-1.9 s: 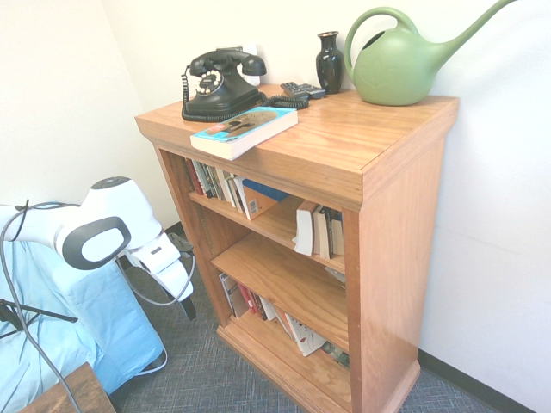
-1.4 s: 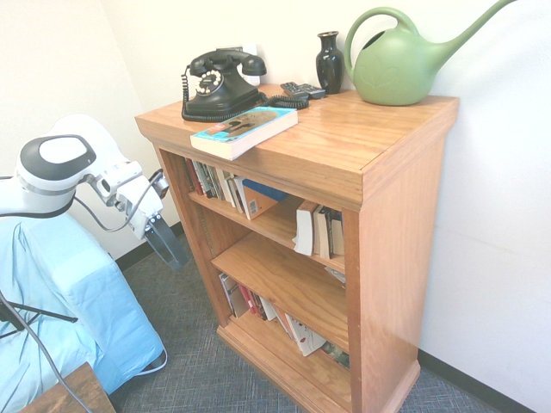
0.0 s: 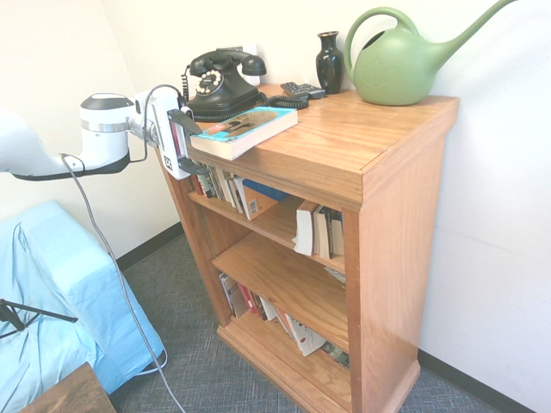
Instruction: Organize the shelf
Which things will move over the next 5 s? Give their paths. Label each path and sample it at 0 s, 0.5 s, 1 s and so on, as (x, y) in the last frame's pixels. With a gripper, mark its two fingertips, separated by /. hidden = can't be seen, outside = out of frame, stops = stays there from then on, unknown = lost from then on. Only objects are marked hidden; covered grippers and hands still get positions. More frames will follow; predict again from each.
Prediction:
blue paperback book with gold helmet cover: (244, 131) (244, 131) (244, 131) (244, 131) (245, 130) (246, 129) (243, 127) (224, 130) (175, 150) (154, 171) (175, 193)
gripper: (197, 135)/(204, 170) (201, 135)/(208, 170) (199, 121)/(209, 157) (208, 120)/(217, 156) (209, 118)/(218, 154) (217, 130)/(222, 152) (220, 138)/(222, 146) (197, 141)/(198, 147) (144, 169)/(146, 172) (121, 236)/(122, 236) (149, 277)/(149, 276)

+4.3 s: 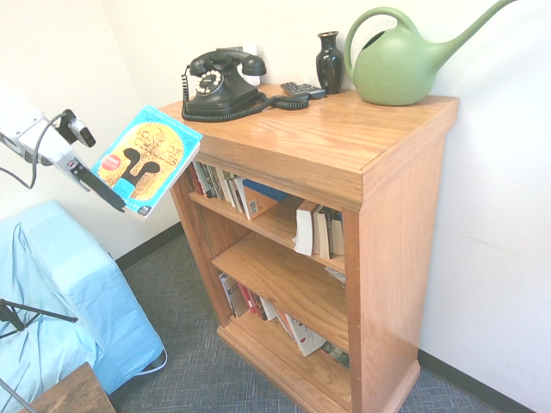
blue paperback book with gold helmet cover: (146, 162) (167, 184) (188, 206) (210, 224) (229, 223) (239, 220) (244, 217) (248, 212) (254, 205) (259, 202) (264, 201)
gripper: (122, 203)/(123, 205) (135, 278)/(135, 277) (167, 273)/(166, 272) (193, 265)/(191, 264) (213, 261)/(210, 260) (222, 248)/(219, 248) (228, 245)/(225, 244) (235, 239)/(232, 238) (239, 235)/(236, 235) (247, 223)/(244, 223) (250, 220)/(246, 220)

